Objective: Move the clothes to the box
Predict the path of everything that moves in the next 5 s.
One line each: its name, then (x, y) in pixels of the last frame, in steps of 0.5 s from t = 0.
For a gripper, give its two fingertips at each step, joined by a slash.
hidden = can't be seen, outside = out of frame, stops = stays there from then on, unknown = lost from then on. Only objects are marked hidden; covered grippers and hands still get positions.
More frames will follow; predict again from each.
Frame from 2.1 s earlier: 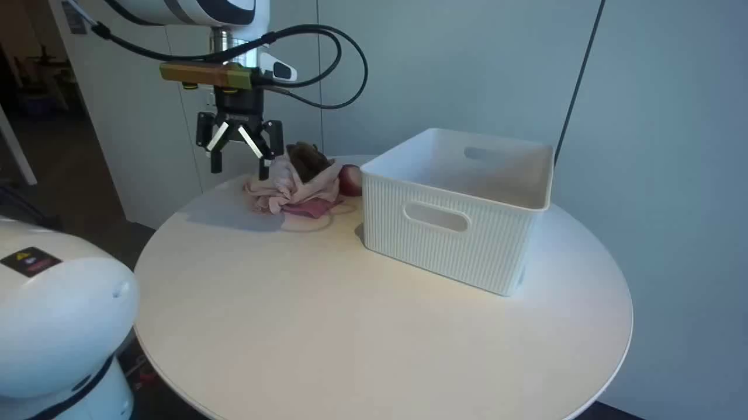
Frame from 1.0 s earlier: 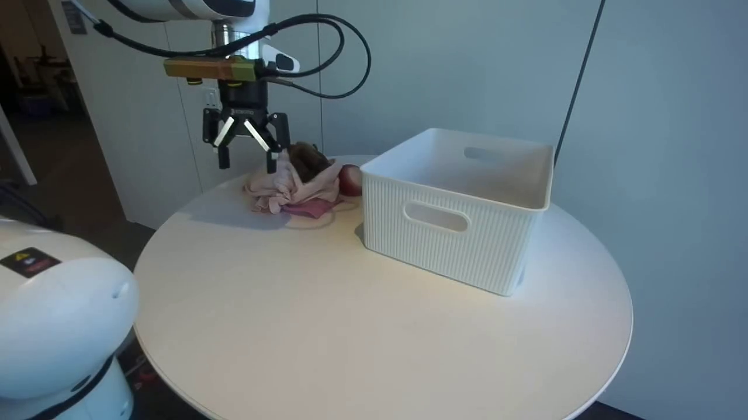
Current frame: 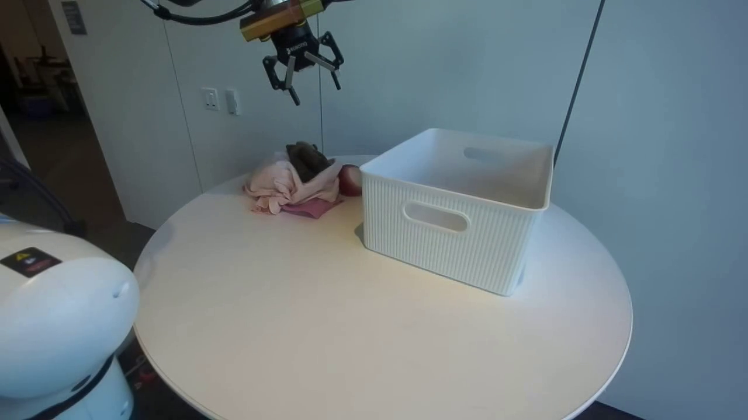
brown plush moose: (309, 165) (309, 165) (309, 165) (315, 165) (321, 139) (332, 84) (372, 33) (414, 3) (466, 16) (465, 94) (466, 135)
pale peach cloth: (290, 186) (290, 186) (290, 186) (291, 186) (297, 175) (306, 145) (334, 125) (386, 75) (437, 88) (436, 156) (435, 176)
gripper: (338, 90)/(301, 104) (326, 123)/(292, 131) (318, 158)/(284, 160) (317, 170)/(299, 171) (316, 137)/(309, 138) (323, 81)/(315, 84) (366, 25)/(355, 32) outside outside/(455, 2) (467, 67)/(444, 81) (443, 17)/(401, 49)

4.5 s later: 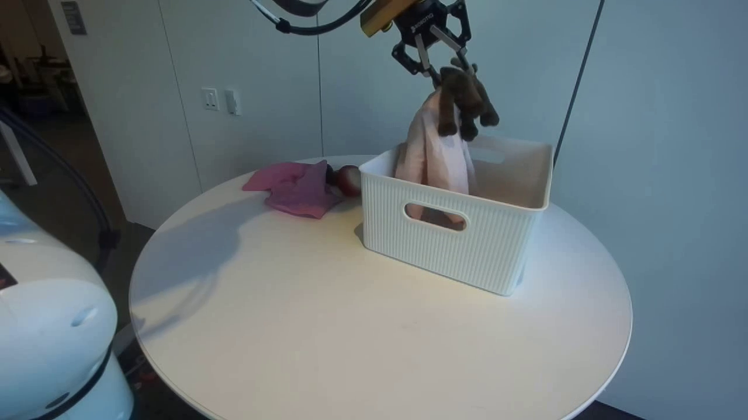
brown plush moose: (465, 99) (466, 137) (466, 175) (466, 190) stops
pale peach cloth: (436, 161) (435, 177) (434, 193) (434, 199) stops
gripper: (467, 67)/(442, 83) (436, 12)/(394, 44) (345, 36)/(307, 54) (341, 118)/(306, 125) (334, 151)/(301, 156) (348, 175)/(316, 181) (344, 187)/(322, 191) (337, 178)/(332, 179) (345, 137)/(340, 138) (349, 145)/(323, 149) (361, 157)/(327, 163)

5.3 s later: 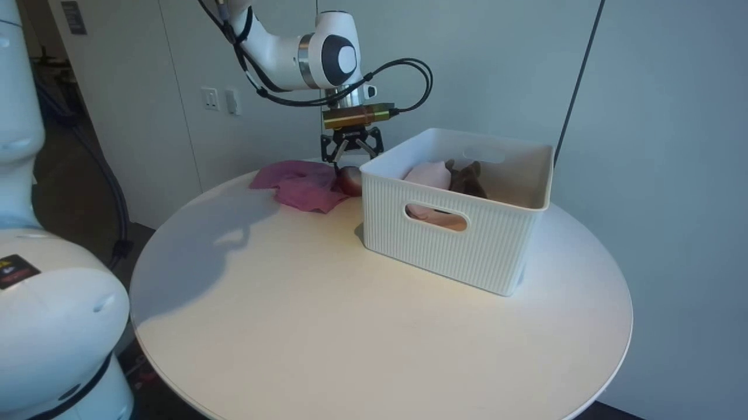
red plush radish with green leaves: (348, 181) (353, 180) (356, 162) (371, 128) (424, 132) (477, 140) (458, 184) (447, 215) (448, 222) stops
gripper: (371, 169)/(339, 175) (371, 184)/(352, 187) (367, 161)/(360, 163) (372, 108)/(365, 112) (403, 99)/(395, 105) (478, 111)/(469, 119) (464, 102)/(436, 121) (401, 101)/(365, 116) (337, 106)/(302, 117) (332, 145)/(299, 150) (325, 164)/(293, 169)

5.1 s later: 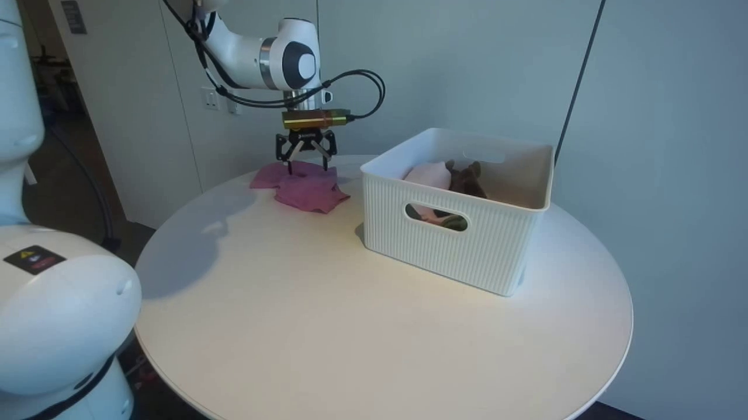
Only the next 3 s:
magenta cloth: (300, 186) (304, 187) (307, 183) (329, 154) (357, 115) (408, 108) (448, 106)
gripper: (324, 170)/(292, 175) (327, 185)/(301, 188) (324, 180)/(316, 181) (338, 130)/(333, 132) (372, 89)/(367, 93) (444, 74)/(437, 78) (470, 87)/(462, 91)

